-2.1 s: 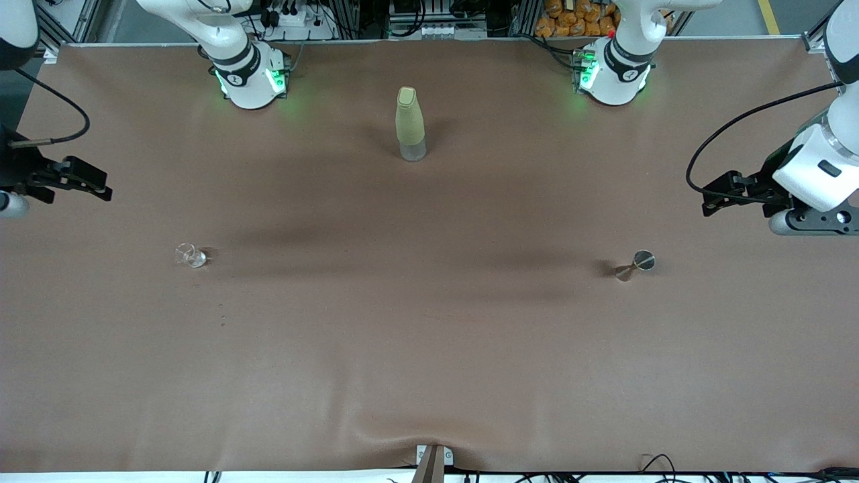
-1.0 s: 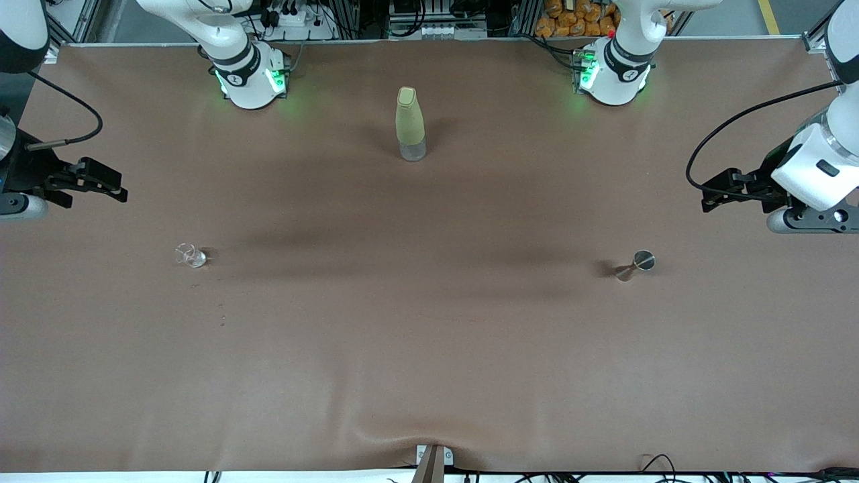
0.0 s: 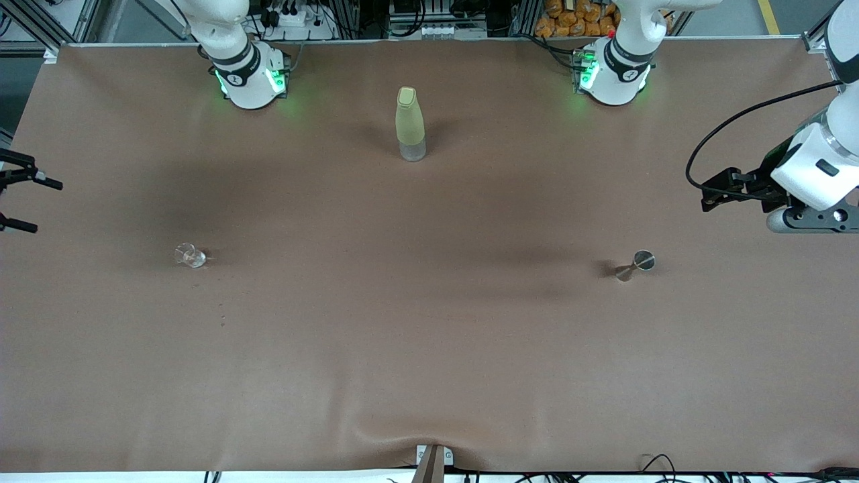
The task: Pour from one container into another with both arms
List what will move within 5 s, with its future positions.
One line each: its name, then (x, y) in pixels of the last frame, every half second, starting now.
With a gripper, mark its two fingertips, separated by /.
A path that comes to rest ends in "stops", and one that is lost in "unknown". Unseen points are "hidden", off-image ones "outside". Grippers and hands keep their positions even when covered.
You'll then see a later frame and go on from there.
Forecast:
small clear glass: (191, 255) (191, 255) (191, 255) (191, 255) (191, 255) (191, 255) (191, 255) (191, 256) (193, 260) (195, 264) (195, 273)
robot's left gripper: (705, 207)/(760, 208) (706, 207)/(761, 208) (706, 207)/(761, 208) (706, 207)/(761, 207) (706, 207)/(761, 207) (706, 207)/(761, 207) (706, 207)/(761, 207) (705, 207)/(761, 207) (705, 207)/(761, 207) (689, 201)/(739, 209) (696, 207)/(737, 232)
robot's right gripper: (38, 228)/(62, 188) (78, 254)/(92, 213) (131, 265)/(140, 228) (161, 266)/(168, 231) (178, 271)/(185, 237) (187, 275)/(194, 241) (188, 274)/(195, 246) (189, 272)/(195, 246) (191, 269)/(195, 251) (194, 270)/(198, 252) (197, 285)/(201, 265)

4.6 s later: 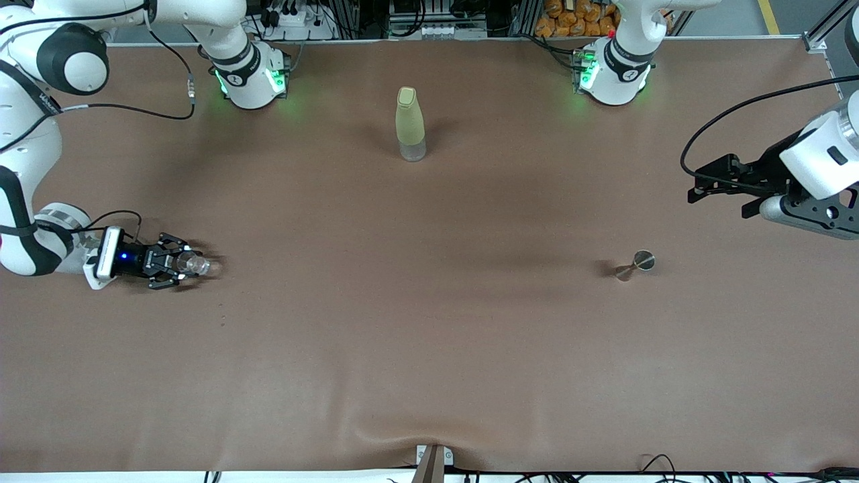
small clear glass: (196, 266) (195, 276) (193, 285) (196, 293) (224, 286) (250, 276) (269, 255) (288, 239) (306, 240) (303, 245) (309, 248)
metal jigger: (636, 266) (636, 266) (636, 266) (636, 266) (636, 266) (636, 266) (636, 266) (636, 266) (635, 266) (627, 270) (572, 275)
robot's left gripper: (691, 199)/(740, 213) (706, 214)/(742, 244) (722, 236)/(739, 276) (699, 240)/(706, 280) (677, 243)/(680, 281) (655, 250)/(657, 286) (635, 250)/(638, 285) (630, 255)/(632, 279) (627, 260)/(629, 273) (619, 267)/(620, 276) (577, 278)/(577, 287)
robot's right gripper: (196, 274)/(199, 255) (194, 288)/(198, 268) (195, 299)/(197, 277) (199, 307)/(201, 281) (237, 299)/(238, 273) (256, 288)/(257, 263) (283, 260)/(284, 235) (296, 253)/(298, 229) (319, 252)/(321, 227) (311, 257)/(314, 232) (312, 263)/(316, 237)

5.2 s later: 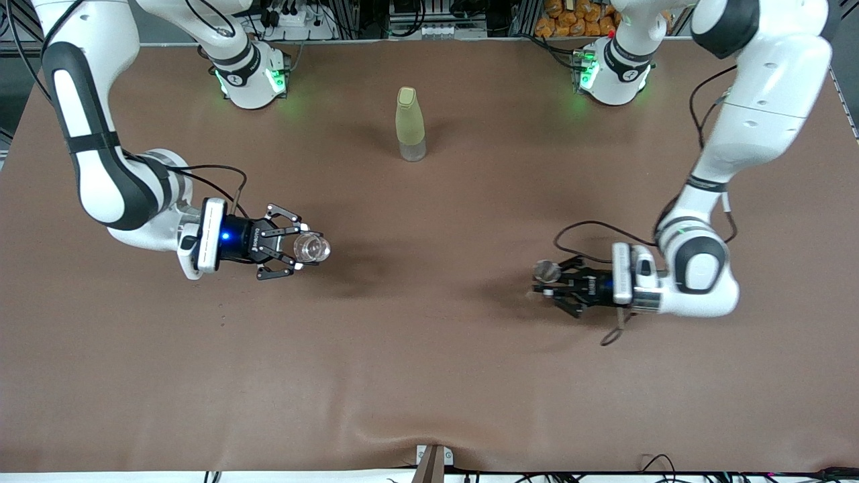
small clear glass: (313, 250) (346, 248) (390, 237) (398, 239) (403, 242) (407, 242) (411, 242) stops
metal jigger: (544, 278) (468, 275) (422, 262) (412, 261) (406, 263) stops
robot's left gripper: (534, 279)/(533, 287) (459, 276)/(459, 285) (415, 261)/(415, 269) (398, 257)/(397, 266) (397, 262)/(397, 270) (404, 268)/(404, 276) stops
robot's right gripper: (320, 263)/(324, 237) (354, 263)/(359, 237) (401, 250)/(407, 226) (403, 254)/(410, 230) (410, 256)/(416, 233) (413, 255)/(419, 235) (418, 253)/(423, 234) (416, 257)/(422, 241) stops

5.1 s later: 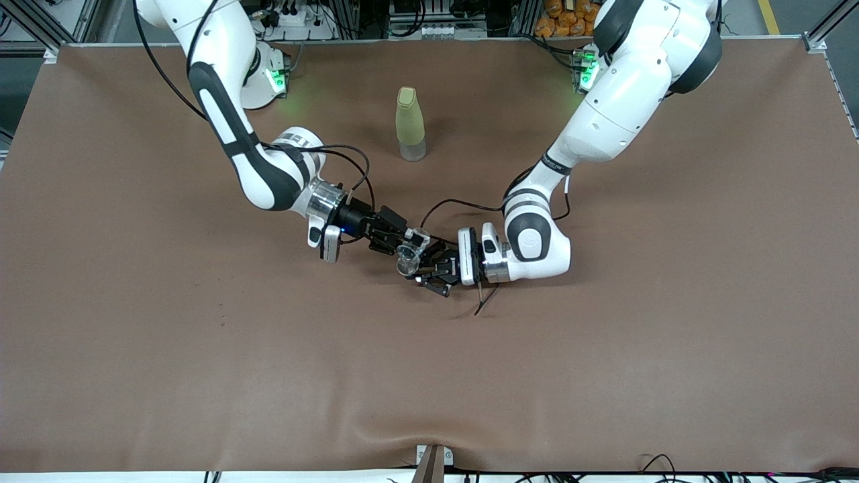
small clear glass: (412, 248) (412, 248) (413, 249) (414, 250) (415, 250) (415, 250) (416, 250) (410, 254) (367, 268) (283, 279) (203, 266)
metal jigger: (408, 267) (408, 267) (408, 267) (408, 268) (407, 268) (407, 268) (407, 269) (413, 275) (447, 289) (510, 290) (584, 278)
robot's left gripper: (405, 268)/(405, 276) (405, 268)/(405, 276) (405, 268)/(405, 276) (405, 268)/(405, 276) (404, 268)/(404, 276) (403, 267)/(404, 276) (404, 269)/(405, 277) (406, 272)/(406, 280) (437, 292)/(437, 301) (500, 287)/(500, 295) (576, 273)/(576, 282)
robot's right gripper: (420, 254)/(425, 244) (420, 254)/(424, 244) (421, 254)/(425, 245) (421, 253)/(424, 246) (422, 252)/(424, 248) (423, 251)/(424, 250) (421, 253)/(421, 254) (423, 256)/(423, 254) (371, 285)/(378, 275) (288, 285)/(290, 268) (204, 275)/(205, 255)

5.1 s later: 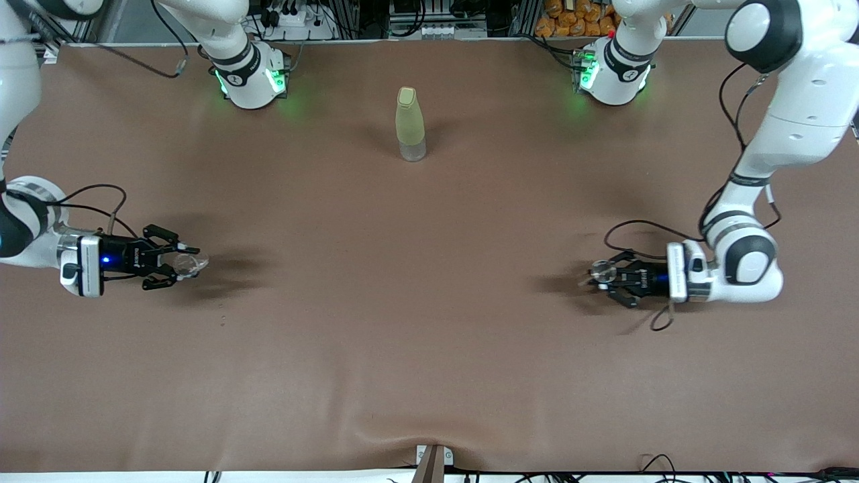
metal jigger: (597, 276) (629, 274) (637, 269) stops
robot's left gripper: (588, 273)/(589, 282) (630, 272)/(631, 280) (628, 266)/(629, 274) (629, 264)/(630, 276) (633, 255)/(637, 285) (678, 244)/(678, 281) (729, 246)/(736, 276) (717, 239)/(739, 267) (690, 235)/(732, 245) (702, 219)/(754, 221) (708, 217)/(759, 211)
robot's right gripper: (197, 273)/(198, 253) (187, 268)/(190, 248) (194, 269)/(196, 250) (201, 269)/(204, 250) (196, 266)/(197, 242) (174, 275)/(171, 238) (144, 290)/(148, 254) (109, 279)/(135, 250) (83, 242)/(129, 229) (79, 211)/(131, 207) (51, 191)/(105, 188)

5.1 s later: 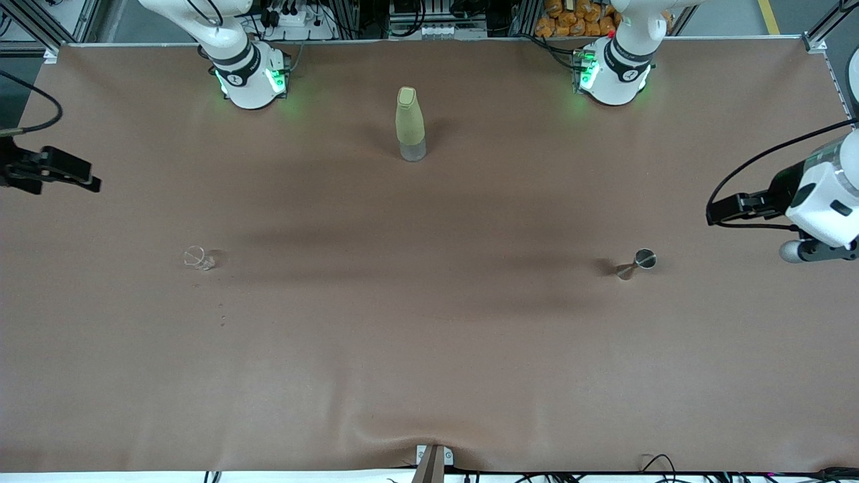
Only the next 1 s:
robot's left gripper: (710, 221)/(761, 215) (730, 222)/(783, 215) (736, 200)/(790, 193)
robot's right gripper: (43, 189)/(98, 187) (26, 170)/(81, 170) (26, 165)/(80, 164)

